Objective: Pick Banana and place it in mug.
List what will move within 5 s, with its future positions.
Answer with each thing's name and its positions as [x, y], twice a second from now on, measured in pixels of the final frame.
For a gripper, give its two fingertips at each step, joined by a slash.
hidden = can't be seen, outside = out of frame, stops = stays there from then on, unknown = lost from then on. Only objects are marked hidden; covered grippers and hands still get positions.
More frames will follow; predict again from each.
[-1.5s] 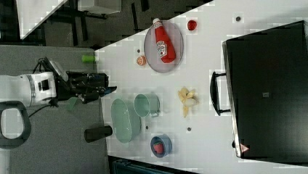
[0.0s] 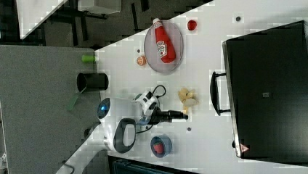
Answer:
peeled yellow toy banana: [188, 99] [186, 98] [185, 97] [183, 96] [154, 103] [139, 107] [124, 111] [123, 113] [133, 110] [144, 106] [144, 106]
black robot gripper: [188, 117]/[183, 114] [188, 111]/[184, 109] [188, 105]/[185, 103] [189, 99]/[186, 97] [161, 107]/[158, 105] [145, 111]/[143, 109] [130, 115]/[128, 114] [129, 117]/[127, 116] [135, 113]/[132, 112] [139, 107]/[135, 106] [126, 106]/[116, 103]

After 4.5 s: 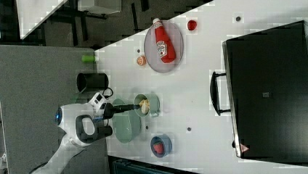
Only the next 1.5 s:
black robot gripper: [140, 107]/[136, 106] [126, 106]/[117, 103] [118, 108]/[104, 101] [128, 123]/[113, 103]

